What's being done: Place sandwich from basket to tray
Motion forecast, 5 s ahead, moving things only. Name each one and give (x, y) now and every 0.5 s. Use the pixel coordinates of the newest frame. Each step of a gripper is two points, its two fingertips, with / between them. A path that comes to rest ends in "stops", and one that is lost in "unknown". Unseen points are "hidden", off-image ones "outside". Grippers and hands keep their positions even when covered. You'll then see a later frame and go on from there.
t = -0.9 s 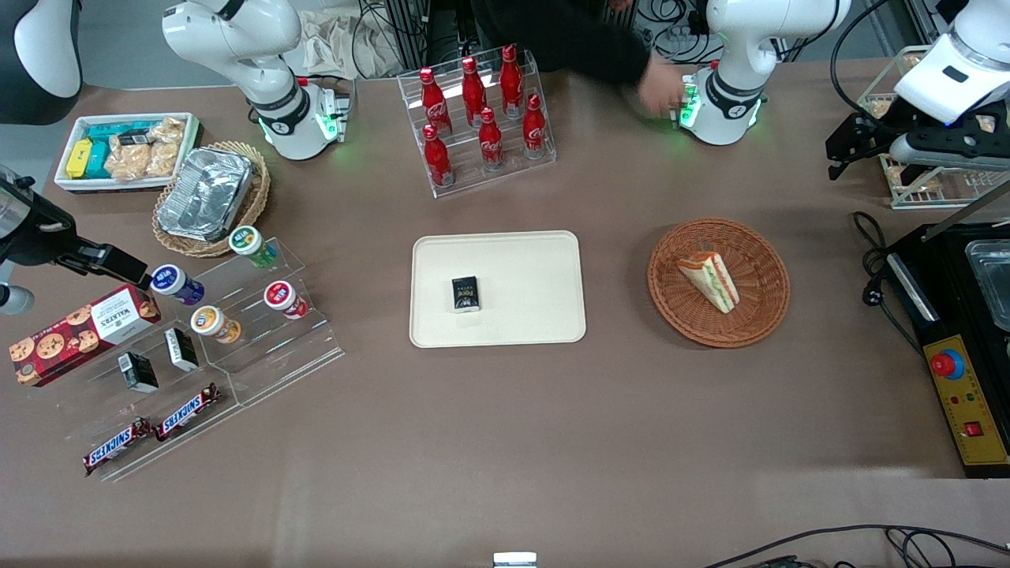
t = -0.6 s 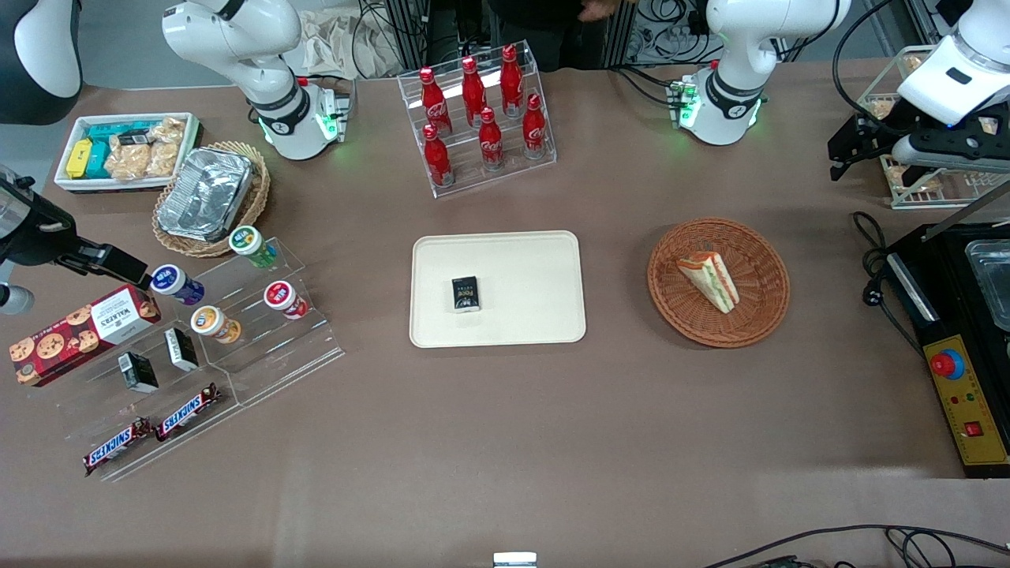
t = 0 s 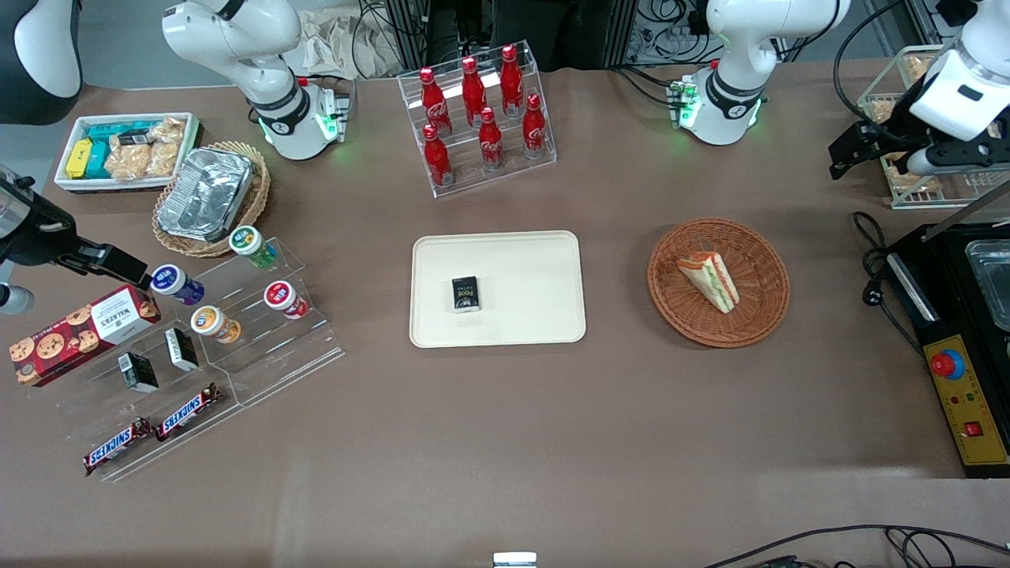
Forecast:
wrapped triangular sandwich: (710, 279) (710, 279) (710, 279) (710, 279) (710, 279) (711, 279) (716, 279) (721, 278) (721, 277) (669, 270) (616, 262)
gripper: (836, 173)/(896, 169) (791, 195)/(844, 176) (751, 242)/(794, 216) (723, 267)/(760, 241) (706, 286)/(741, 260) (697, 287)/(730, 262) (696, 286)/(726, 263) (705, 286)/(717, 276) (722, 271)/(730, 265) (684, 249)/(694, 245) (600, 231)/(611, 229)

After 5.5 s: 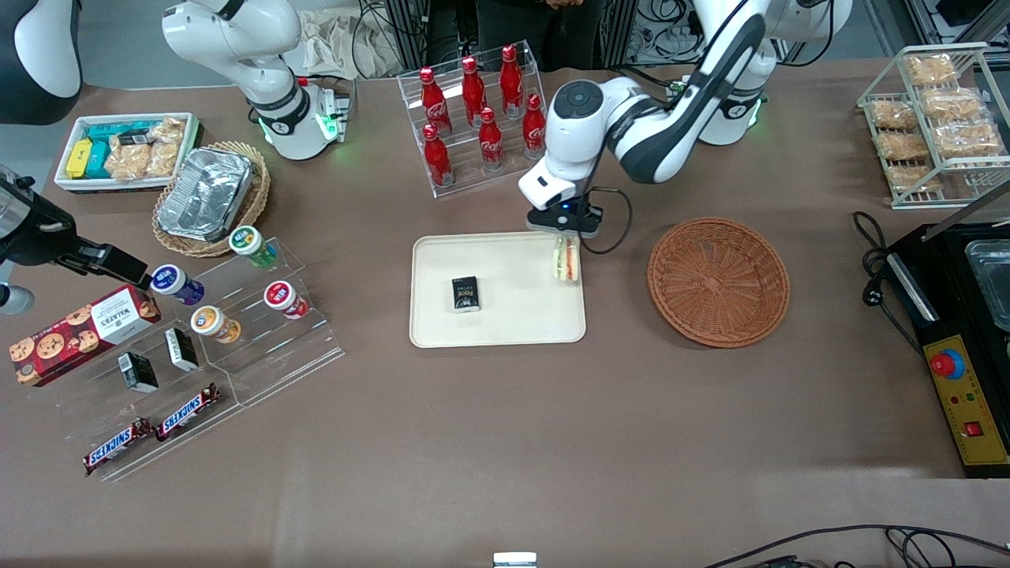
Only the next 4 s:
wrapped triangular sandwich: (567, 256) (560, 267) (553, 279) stops
gripper: (560, 237)/(569, 238) (543, 258)/(552, 259) (543, 269)/(552, 270) (534, 269)/(563, 273) (534, 275)/(576, 279) (576, 261)/(628, 257) (685, 238)/(746, 233) (744, 240)/(806, 235) (772, 231)/(836, 228)

